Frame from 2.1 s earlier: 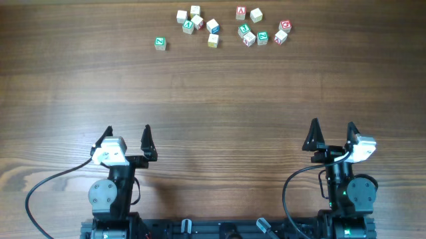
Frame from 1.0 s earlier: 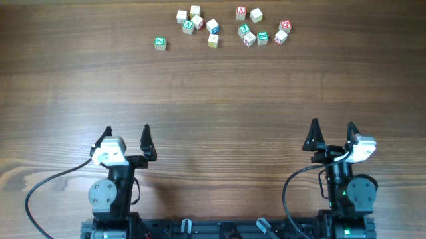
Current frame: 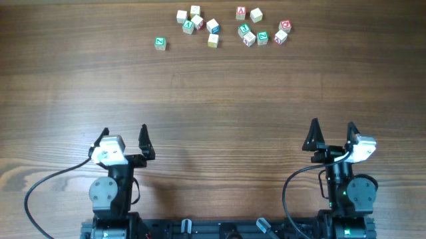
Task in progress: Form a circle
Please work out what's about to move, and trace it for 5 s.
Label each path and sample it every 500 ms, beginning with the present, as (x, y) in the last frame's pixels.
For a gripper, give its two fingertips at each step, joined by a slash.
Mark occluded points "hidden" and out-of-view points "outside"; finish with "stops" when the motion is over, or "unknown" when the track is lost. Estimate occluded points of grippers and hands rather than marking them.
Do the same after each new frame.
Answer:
green N letter block: (160, 44) (160, 44) (160, 44) (160, 44) (160, 44) (160, 44) (157, 52) (152, 65) (148, 72) hidden hidden
robot's left gripper: (108, 127)/(143, 124) (111, 116)/(148, 118) (104, 62)/(144, 64) (126, 21)/(163, 23) (123, 10)/(158, 10) (149, 14)/(179, 15) (148, 42)/(169, 41) (151, 50)/(157, 49) (138, 78)/(143, 75) (126, 99)/(131, 95) (124, 97)/(131, 92)

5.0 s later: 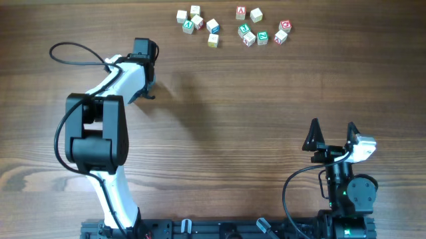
robot's left gripper: (124, 97)/(131, 92) (114, 100)/(137, 82) (70, 53)/(96, 19) (47, 117)/(79, 81) (62, 113)/(94, 80) (66, 111)/(98, 80) stops
robot's right gripper: (315, 119)/(349, 122) (315, 119)/(349, 122) (315, 119)/(349, 122) (311, 118)/(343, 115) (300, 69)/(330, 67) (290, 10)/(319, 11) (246, 8)/(276, 3) (222, 23)/(248, 14) (227, 29)/(249, 22) (234, 29)/(244, 26) (239, 15)/(246, 13)

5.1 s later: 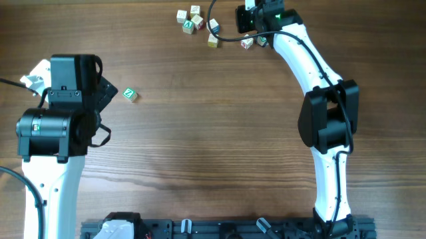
green Z letter block: (264, 39) (264, 39) (264, 39) (264, 39) hidden hidden hidden hidden (272, 44) stops
robot's left gripper: (66, 111)/(98, 80) (66, 111)/(98, 80) (66, 110)/(98, 80) (66, 111)/(98, 80) (66, 110)/(98, 80) (66, 111)/(98, 80) (66, 111)/(98, 80) (64, 102)/(96, 72) outside (7, 143)/(1, 103) (11, 146)/(5, 106)
robot's right gripper: (238, 16)/(245, 14) (186, 64)/(193, 61) (157, 86)/(163, 82) (160, 85)/(182, 74) (217, 15)/(246, 11) (229, 38)/(250, 33) (241, 43)/(249, 41) (181, 67)/(189, 63) (146, 96)/(153, 89) (138, 114)/(144, 106) (141, 127)/(156, 104)

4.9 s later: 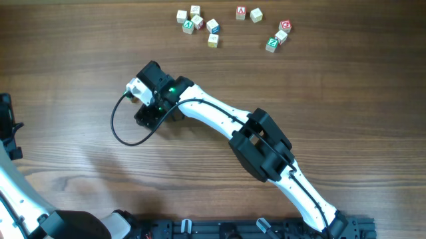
white block with red letter: hidden hidden (150, 119) (150, 119) (150, 119) hidden hidden hidden (138, 110) stops
robot's left gripper: (9, 144)/(3, 105) (12, 147)/(7, 107) (73, 93)/(85, 74) (59, 95)/(75, 65) (24, 120)/(28, 85) (27, 124)/(31, 89) (29, 127)/(33, 92) (28, 126)/(32, 92) (41, 112)/(46, 85) (64, 89)/(82, 61) (63, 89)/(81, 62)
robot's right gripper: (140, 124)/(153, 105) (157, 104)/(178, 85) (206, 54)/(217, 52) (161, 120)/(176, 99) (147, 132)/(156, 108) (141, 126)/(144, 118) (139, 107)/(143, 100) (119, 117)/(127, 101) (181, 60)/(199, 53) (178, 86)/(184, 83) (165, 94)/(169, 92)

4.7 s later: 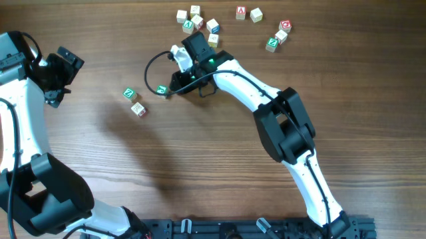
green J letter block: (162, 92) (158, 94) (155, 96) stops
robot's left gripper: (63, 89)/(82, 62) (63, 89)/(81, 62) (62, 88)/(81, 60) (112, 78)/(112, 78) (118, 91)/(118, 90) (125, 89)/(125, 88) (124, 92)/(124, 92) (126, 91)/(126, 91) (127, 91)/(127, 91) (107, 90)/(107, 90) (93, 95)/(93, 93)
robot's right gripper: (172, 88)/(176, 86) (174, 85)/(175, 84) (161, 92)/(162, 91) (231, 61)/(232, 61) (227, 66)/(228, 66) (227, 66)/(228, 66) (228, 66)/(228, 66) (228, 66)/(228, 66) (228, 66)/(228, 66) (227, 71)/(227, 71) (159, 80)/(159, 79)

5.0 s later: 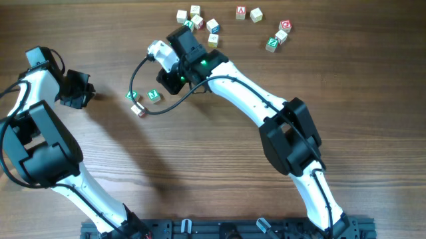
green J letter block: (154, 96) hidden hidden hidden hidden hidden hidden hidden (162, 88) (162, 88) (160, 92)
robot's left gripper: (93, 95)/(93, 93) (81, 109)/(90, 82) stops
robot's right gripper: (159, 80)/(159, 79) (139, 102)/(139, 102) (137, 102)/(137, 102) (137, 100)/(138, 100) (139, 101)/(139, 101) (139, 103)/(139, 103) (140, 103)/(140, 103) (149, 87)/(149, 87) (155, 64)/(155, 63) (164, 71)/(164, 71) (161, 82)/(161, 82)

